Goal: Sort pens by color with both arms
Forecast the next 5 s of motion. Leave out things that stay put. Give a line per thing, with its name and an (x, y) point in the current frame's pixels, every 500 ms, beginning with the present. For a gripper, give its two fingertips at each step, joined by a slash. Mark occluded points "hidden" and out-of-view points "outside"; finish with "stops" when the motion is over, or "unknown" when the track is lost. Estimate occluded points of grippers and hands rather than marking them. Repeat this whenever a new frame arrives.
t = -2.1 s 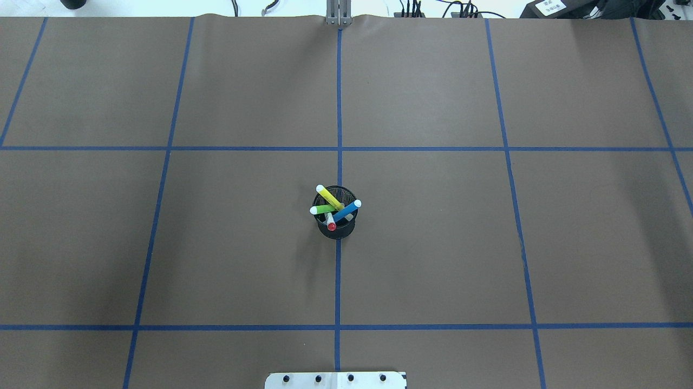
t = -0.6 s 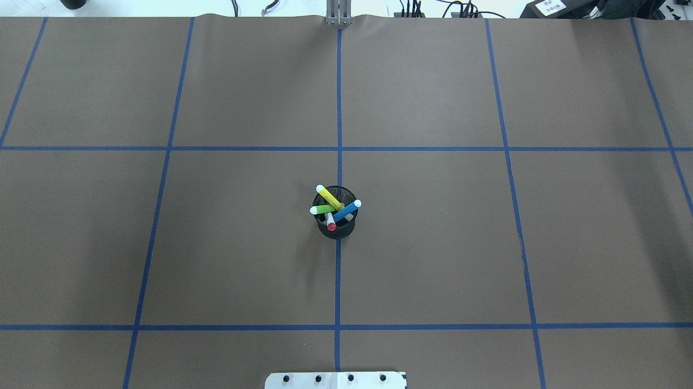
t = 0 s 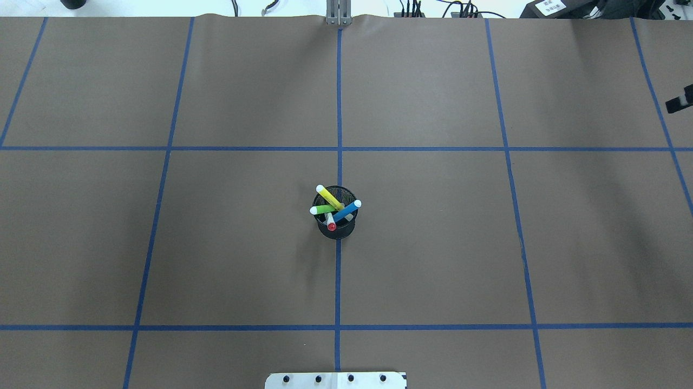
blue highlighter pen: (343, 213) (343, 213) (343, 213) (343, 213) (343, 213) (343, 213) (343, 213) (343, 213) (343, 214) (342, 211) (342, 198)
robot's left gripper: outside outside/(7, 94) (1, 84)/(41, 96) (17, 87)/(56, 98) (23, 89)/(62, 100) stops
robot's right gripper: (669, 108)/outside (555, 98)/(592, 105) (468, 132)/(505, 135) (406, 162)/(443, 161) (365, 185)/(399, 184) (344, 191)/(371, 190) (341, 197)/(363, 196) (344, 203)/(361, 203) (351, 205)/(358, 205) (347, 204)/(355, 204) (353, 184)/(361, 184)

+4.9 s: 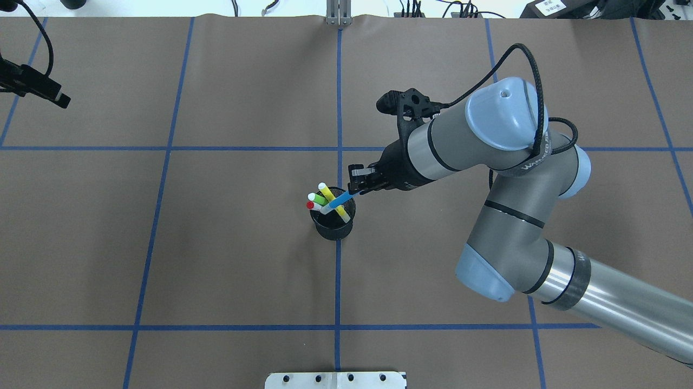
blue highlighter pen: (340, 201) (352, 182) (367, 145) (376, 121) hidden (404, 67) hidden hidden (393, 96) stops
white marker with red cap: (324, 210) (332, 219) stops
robot's left gripper: (27, 92)/(66, 103) (27, 92)/(66, 103) (27, 92)/(66, 103) (28, 93)/(67, 104) (33, 97)/(71, 108) (36, 97)/(74, 108) (40, 92)/(78, 103) (41, 90)/(79, 100) (64, 87)/(104, 92) (154, 113)/(196, 108) (233, 159)/(276, 150)
robot's right gripper: (350, 190)/(358, 190) (363, 169)/(372, 170) (375, 140)/(384, 140) (386, 88)/(395, 90) (397, 56)/(405, 57) (405, 58)/(412, 59) (398, 76)/(406, 77) (383, 74)/(409, 81) (379, 75)/(415, 86) (407, 85)/(445, 92) (449, 95)/(490, 96)

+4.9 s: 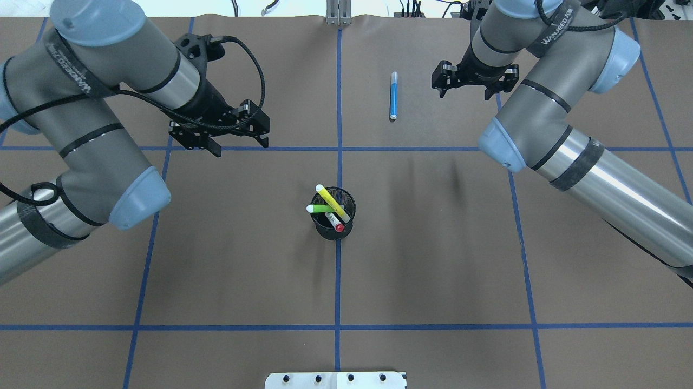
white marker with red cap: (334, 220) (334, 220) (334, 220) (334, 220) (334, 220) (334, 220) (334, 220) (332, 219) (327, 214) (321, 209) (330, 170)
robot's left gripper: (223, 152)/(266, 144) (275, 198)/(319, 183) (300, 219)/(344, 203) (320, 220)/(356, 207) (329, 221)/(344, 216) (332, 228)/(345, 224) (335, 229)/(343, 227) (333, 231)/(341, 229) (327, 238)/(337, 236) (325, 228)/(335, 226) (319, 168)/(329, 167)
robot's right gripper: (442, 94)/(483, 96) (464, 99)/(506, 99) stops

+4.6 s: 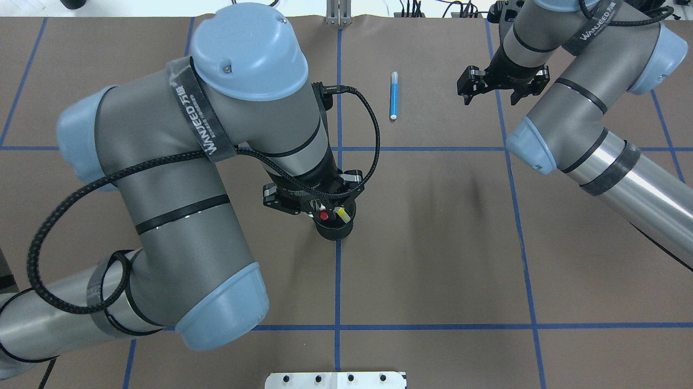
white marker with red cap: (319, 207) (334, 156) (348, 104) (360, 63) hidden (368, 62) (375, 77) (376, 85) (376, 95) stops
robot's left gripper: (321, 214)/(331, 213) (323, 149)/(333, 148) (334, 103)/(342, 102) (357, 78)/(365, 77) (361, 74)/(368, 74) (361, 83)/(367, 83) (369, 97)/(376, 97) (371, 100)/(378, 100) (360, 99)/(391, 100) (366, 90)/(404, 91) (347, 81)/(387, 82)
robot's right gripper: (467, 101)/(510, 101) (469, 103)/(512, 103) (475, 110)/(517, 111) (484, 115)/(526, 116) (488, 118)/(529, 119) (487, 118)/(528, 119) (487, 118)/(528, 119) (487, 118)/(528, 120) (487, 118)/(528, 120) (485, 116)/(525, 117) (481, 113)/(521, 114)

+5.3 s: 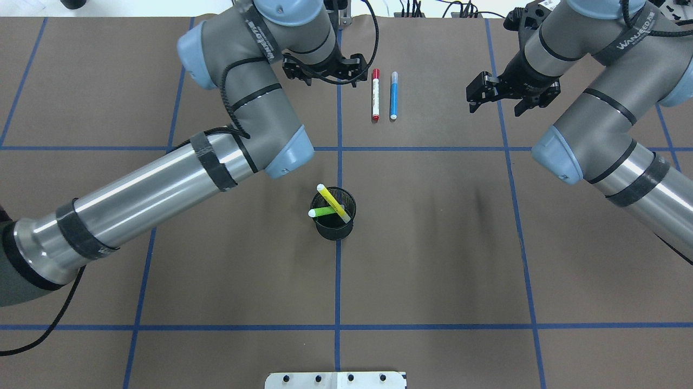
robot's left gripper: (309, 81)/(351, 83) (231, 89)/(273, 96) (171, 88)/(210, 100) (131, 81)/(167, 98) (116, 76)/(150, 92) stops
robot's right gripper: (471, 110)/(512, 113) (424, 116)/(467, 128) (368, 147)/(412, 161) (322, 189)/(366, 206) (291, 197)/(326, 211) (297, 214)/(326, 221) (304, 205)/(330, 210) (301, 211)/(326, 216) (307, 214)/(326, 218) stops

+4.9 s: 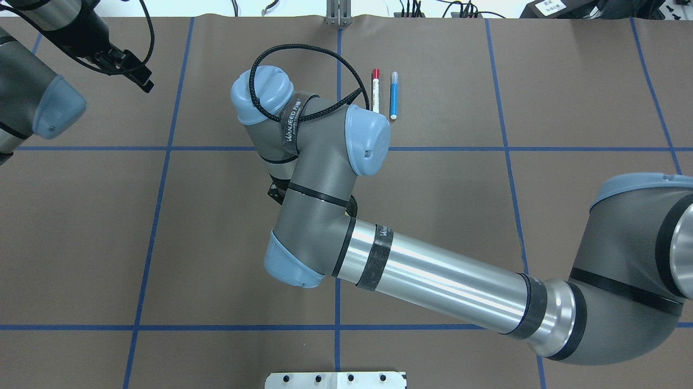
yellow highlighter pen: hidden hidden (338, 203) hidden hidden hidden hidden hidden hidden (350, 212) (350, 212)
robot's left gripper: (114, 72)/(149, 88) (114, 72)/(149, 88) (115, 72)/(150, 88) (115, 71)/(150, 88) (116, 73)/(151, 89) (118, 73)/(153, 88) (120, 73)/(155, 88) (123, 72)/(158, 87) (125, 72)/(160, 87) (124, 73)/(160, 87) (132, 72)/(171, 81)
robot's right gripper: (309, 219)/(323, 222) (311, 219)/(319, 221) (311, 218)/(320, 220) (314, 215)/(323, 217) (317, 173)/(327, 174) (312, 109)/(321, 111) (319, 79)/(328, 81) (337, 85)/(345, 86) (347, 97)/(354, 98) (340, 100)/(359, 100) (331, 92)/(369, 93)

